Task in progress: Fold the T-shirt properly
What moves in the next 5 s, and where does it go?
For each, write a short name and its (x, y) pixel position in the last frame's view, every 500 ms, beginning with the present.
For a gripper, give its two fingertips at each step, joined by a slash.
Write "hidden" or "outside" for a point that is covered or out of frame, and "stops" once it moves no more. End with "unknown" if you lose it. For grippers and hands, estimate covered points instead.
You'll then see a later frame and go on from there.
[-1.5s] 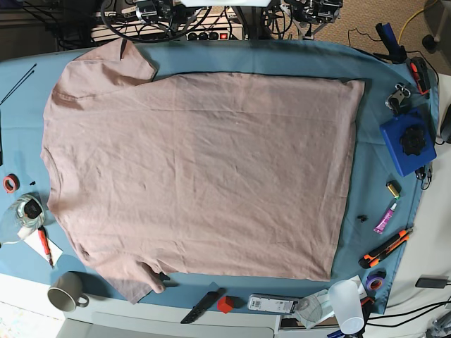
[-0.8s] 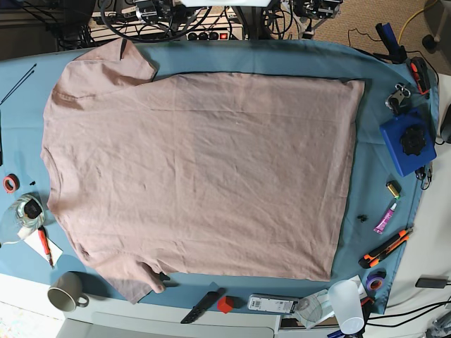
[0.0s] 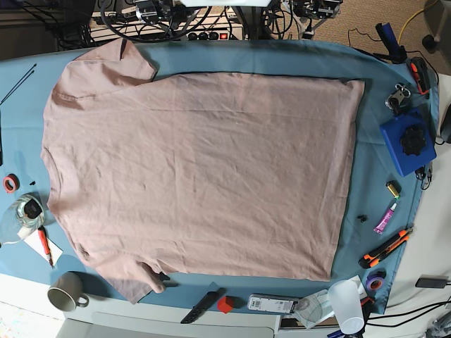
robot's left gripper: (297, 13)/(297, 13) (297, 13)/(297, 13) (307, 11)/(307, 11) outside outside (342, 12)/(341, 12) (347, 47)/(347, 47) (352, 49)/(343, 47) stops
robot's right gripper: (195, 9)/(195, 9) (195, 9)/(195, 9) (189, 6)/(189, 6) outside outside (98, 4)/(98, 4) (60, 38)/(59, 38) (76, 45)/(59, 46) (92, 53)/(77, 51) (97, 56)/(86, 51) (100, 66)/(90, 61)

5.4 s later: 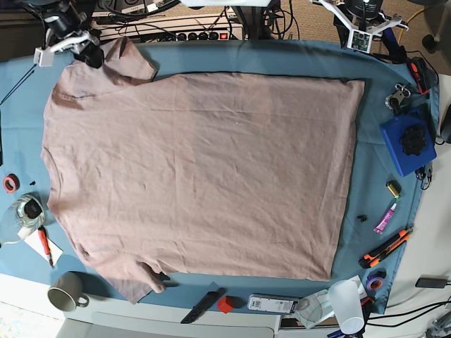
robot's left gripper: (354, 51)/(345, 49) (354, 51)/(345, 49) (354, 51)/(345, 49) (354, 52)/(345, 50) (354, 58)/(345, 56) (354, 59)/(345, 57) (354, 65)/(345, 63) (355, 95)/(342, 93) (383, 107)/(371, 108) (360, 104)/(349, 105) (343, 99)/(337, 99)
robot's right gripper: (106, 60)/(95, 55) (84, 53)/(72, 48) (88, 63)/(76, 58) (79, 59)/(66, 52) (89, 64)/(75, 59) (111, 60)/(97, 56) (108, 54)/(94, 51) (109, 54)/(95, 50) (109, 52)/(95, 49) (109, 52)/(95, 49) (103, 51)/(100, 50)

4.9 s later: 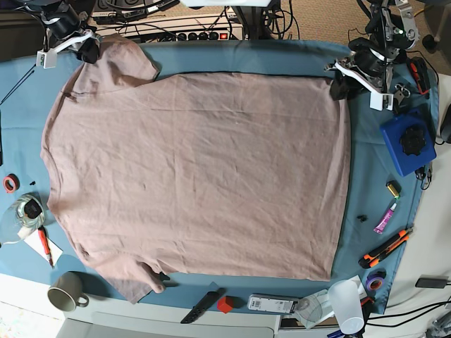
pink T-shirt: (195, 173) (195, 173) (189, 161) (185, 150) (184, 149) (183, 152) (181, 160) (179, 168) (179, 174) (177, 182) (177, 186)
robot's left gripper: (345, 99)/(334, 99) (339, 97)/(338, 97) (341, 88)/(339, 87) (339, 65)/(337, 64) (346, 68)/(344, 68) (347, 78)/(345, 78) (343, 95)/(341, 95) (342, 107)/(341, 107) (343, 129)/(341, 129) (344, 156)/(342, 156) (335, 174)/(333, 174)
robot's right gripper: (105, 52)/(98, 50) (102, 51)/(101, 51) (73, 45)/(72, 45) (60, 32)/(59, 31) (54, 43)/(53, 43) (50, 56)/(49, 55) (56, 73)/(55, 73) (53, 94)/(52, 94) (54, 110)/(52, 110) (43, 128)/(42, 128) (58, 156)/(57, 156)

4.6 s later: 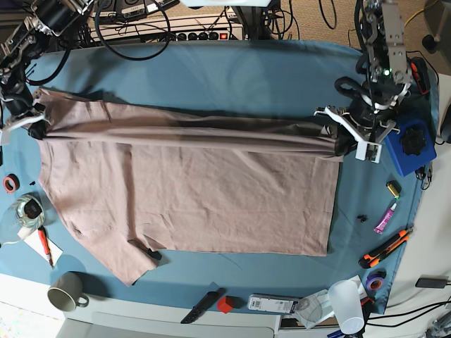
pink T-shirt: (176, 184) (177, 187) (177, 190) stops
robot's left gripper: (344, 157)/(342, 157) (335, 181)/(334, 181) (335, 192)/(334, 192) (332, 198)/(331, 198) (333, 203)/(324, 201) (343, 217)/(331, 216) (345, 174)/(327, 171) (331, 167)/(315, 165) (331, 166)/(314, 165) (329, 166)/(314, 165) (324, 165)/(319, 165)
robot's right gripper: (45, 130)/(44, 129) (58, 164)/(57, 163) (67, 179)/(66, 178) (63, 185)/(62, 185) (65, 186)/(59, 183) (42, 201)/(35, 198) (29, 192)/(22, 188) (19, 158)/(12, 153) (38, 144)/(30, 136) (63, 135)/(55, 128) (68, 137)/(67, 136)

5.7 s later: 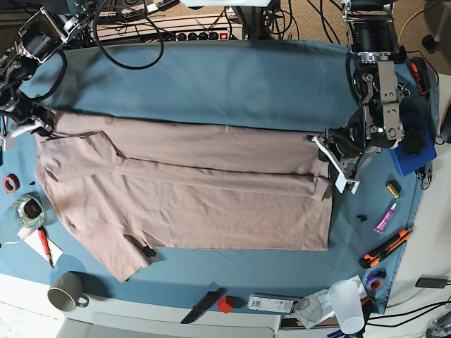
pink T-shirt: (173, 187) (179, 181) (192, 174) (198, 157) (201, 148) (203, 141) (204, 131) stops
robot's left gripper: (322, 158)/(321, 158) (333, 144)/(331, 144) (342, 126)/(340, 126) (355, 108)/(353, 107) (357, 91)/(356, 90) (361, 82)/(359, 81) (363, 76)/(361, 76) (366, 79)/(364, 79) (375, 99)/(359, 93) (377, 132)/(360, 126) (383, 159)/(366, 156)
robot's right gripper: (55, 129)/(54, 129) (56, 126)/(55, 126) (51, 138)/(50, 137) (59, 108)/(59, 108) (66, 94)/(65, 94) (67, 82)/(67, 82) (65, 67)/(64, 67) (68, 68)/(65, 68) (64, 103)/(57, 103) (51, 127)/(43, 125) (64, 164)/(55, 164)

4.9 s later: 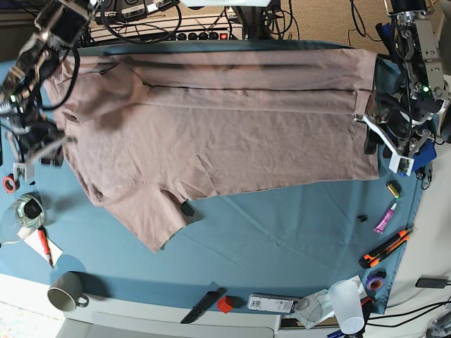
robot's right gripper: (64, 152)/(55, 151) (79, 196)/(71, 193) (102, 189)/(94, 187) (101, 177)/(101, 177) (106, 164)/(105, 164) (107, 138)/(106, 138) (83, 172)/(73, 173) (95, 183)/(86, 182) (105, 166)/(104, 166) (107, 145)/(106, 145) (106, 138)/(105, 138)

